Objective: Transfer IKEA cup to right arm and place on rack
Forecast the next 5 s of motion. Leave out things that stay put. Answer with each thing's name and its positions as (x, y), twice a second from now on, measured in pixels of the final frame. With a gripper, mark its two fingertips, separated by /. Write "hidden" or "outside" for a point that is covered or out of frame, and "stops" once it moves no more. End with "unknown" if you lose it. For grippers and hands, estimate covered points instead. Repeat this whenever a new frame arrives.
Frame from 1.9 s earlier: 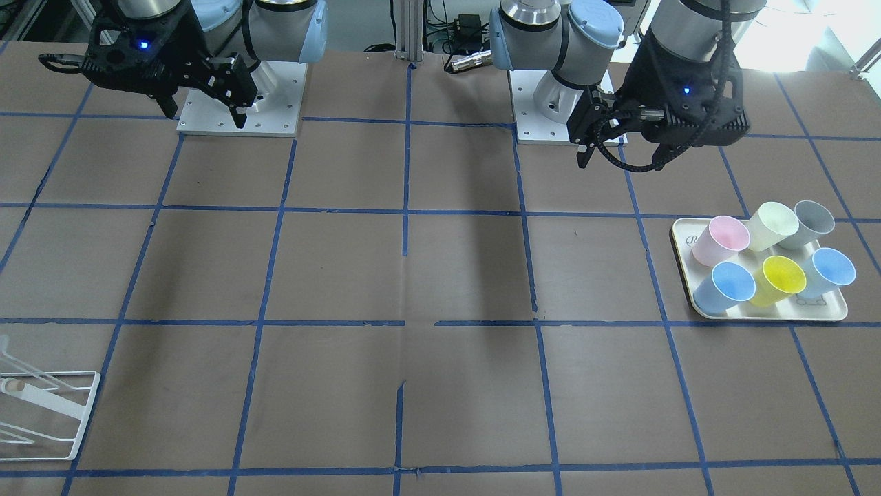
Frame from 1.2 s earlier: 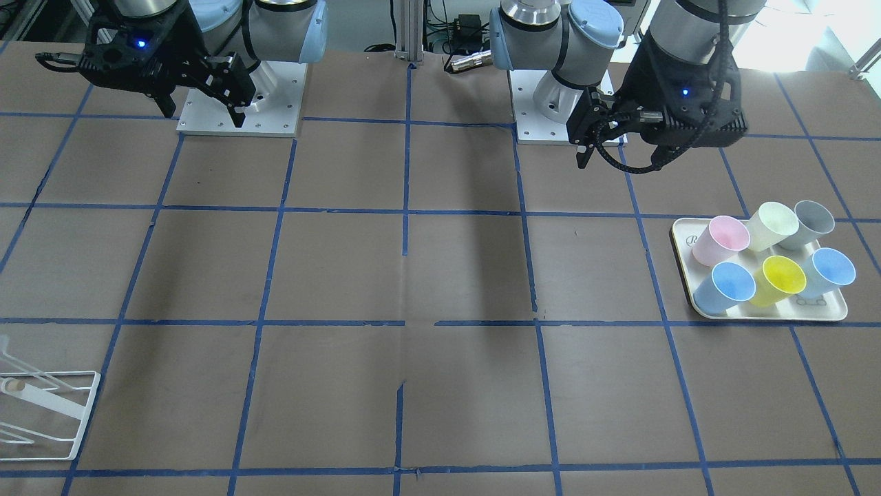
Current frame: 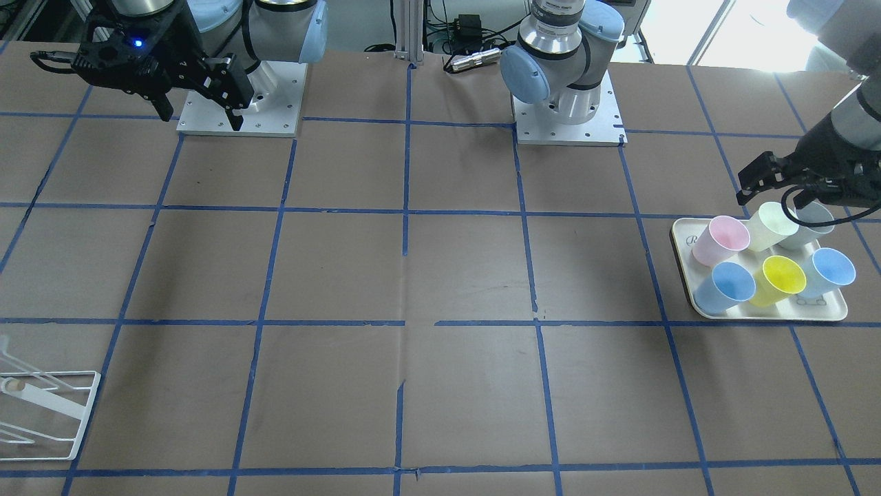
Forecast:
pink plastic cup: (720, 240) (720, 240) (720, 240) (720, 240) (720, 240) (721, 241) (715, 233) (704, 215) (688, 196) (590, 167) (491, 138)
robot's left gripper: (793, 204)/(740, 201) (789, 230)/(739, 222) (776, 241)/(731, 231) (769, 246)/(728, 236) (757, 246)/(728, 239) (750, 250)/(737, 247) (739, 243)/(738, 243) (741, 233)/(740, 232) (707, 202)/(706, 201) (630, 177)/(629, 176) (507, 154)/(507, 153)
robot's right gripper: (235, 126)/(171, 117) (235, 127)/(172, 118) (235, 127)/(172, 118) (236, 127)/(172, 118) (236, 126)/(172, 117) (234, 127)/(171, 117) (235, 128)/(172, 119) (238, 130)/(176, 121) (247, 130)/(186, 123) (280, 122)/(233, 128) (274, 79)/(270, 106)

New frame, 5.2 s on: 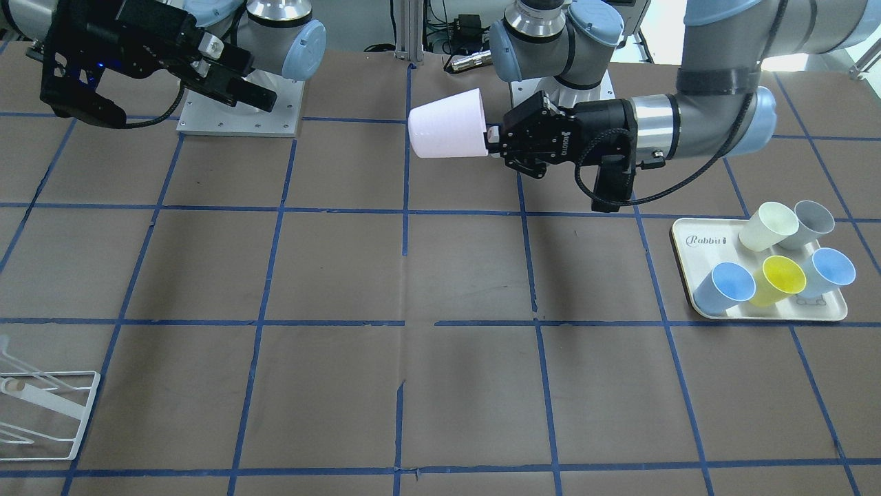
pink plastic cup: (449, 125) (415, 107) (381, 89) (364, 79) (361, 76) (356, 72) (351, 69) (353, 69) (354, 68) (350, 71) (334, 87)
robot's left gripper: (465, 145)/(465, 144) (403, 123)/(403, 122) (386, 110)/(386, 108) (384, 105)/(384, 103) (383, 104)/(383, 103) (373, 97)/(373, 96) (370, 96)/(370, 94) (370, 95)/(370, 94) (371, 100)/(369, 79) (391, 101)/(388, 69) (445, 107)/(438, 74)
robot's right gripper: (251, 68)/(273, 101) (263, 62)/(296, 102) (303, 66)/(314, 108) (308, 50)/(321, 91) (307, 64)/(322, 101) (319, 54)/(336, 91) (323, 55)/(338, 87) (329, 59)/(341, 84) (329, 58)/(341, 83) (327, 57)/(340, 82) (316, 58)/(331, 83)

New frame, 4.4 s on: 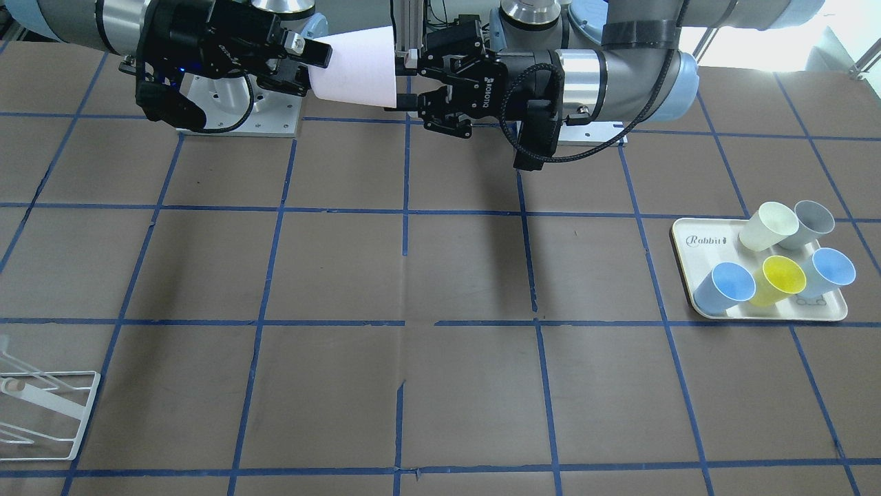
pink plastic cup: (354, 68) (337, 84) (321, 100) (295, 132) (249, 161) (178, 180) (115, 216) (67, 251) (37, 280) (6, 308) (10, 323)
robot's left gripper: (383, 100)/(380, 68) (435, 106)/(430, 73) (487, 158)/(465, 134) (568, 221)/(524, 211) (640, 212)/(573, 210) (646, 211)/(576, 208) (659, 206)/(590, 200) (664, 201)/(593, 197) (660, 198)/(589, 194) (657, 192)/(587, 187) (649, 187)/(581, 182)
robot's right gripper: (328, 58)/(340, 83) (321, 56)/(335, 81) (294, 80)/(307, 104) (289, 119)/(283, 133) (250, 154)/(225, 158) (188, 170)/(147, 171) (135, 199)/(85, 202) (88, 234)/(31, 241) (39, 257)/outside (7, 288)/outside (9, 306)/outside

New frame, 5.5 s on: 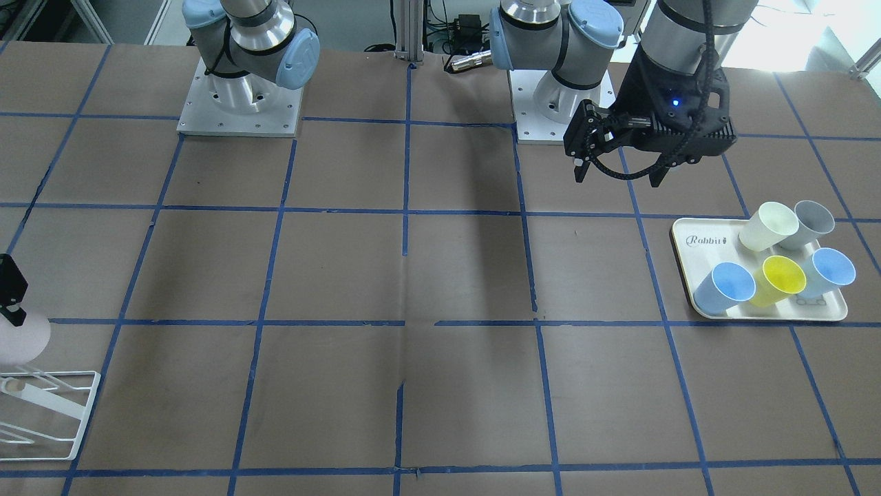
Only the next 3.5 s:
pink plastic cup: (15, 336) (18, 339) (21, 341) (23, 346) (24, 351) (33, 351) stops
robot's right gripper: (16, 318)/outside (19, 323)/outside (23, 325)/outside (30, 326)/outside (30, 306)/outside (67, 228)/(0, 232) (170, 175)/(107, 172) (241, 131)/(177, 126)

